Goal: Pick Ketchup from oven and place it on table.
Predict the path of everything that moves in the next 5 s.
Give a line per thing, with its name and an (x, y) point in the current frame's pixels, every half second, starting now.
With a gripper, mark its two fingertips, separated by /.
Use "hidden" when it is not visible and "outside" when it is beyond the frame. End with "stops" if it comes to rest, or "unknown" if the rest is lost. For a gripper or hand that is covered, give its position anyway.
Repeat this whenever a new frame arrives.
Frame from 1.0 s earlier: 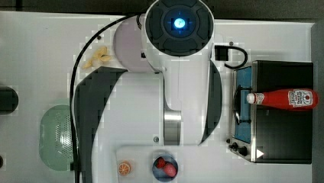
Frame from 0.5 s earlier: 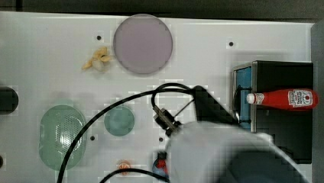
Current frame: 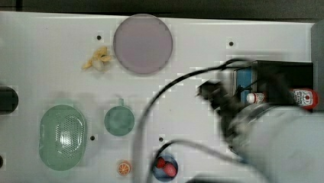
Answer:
red ketchup bottle: (285, 99) (285, 99) (285, 99) (285, 99) (289, 98) (293, 96) (297, 94) hidden hidden (169, 93) hidden
gripper: (229, 131)/(206, 97) (286, 120)/(278, 89) (309, 125)/(305, 95) (294, 108)/(295, 81) (286, 111)/(286, 87) (292, 105)/(293, 87) (291, 110)/(289, 89) (265, 68)/(257, 42) (174, 67)/(158, 49) (161, 101)/(148, 88) (180, 110)/(169, 98)

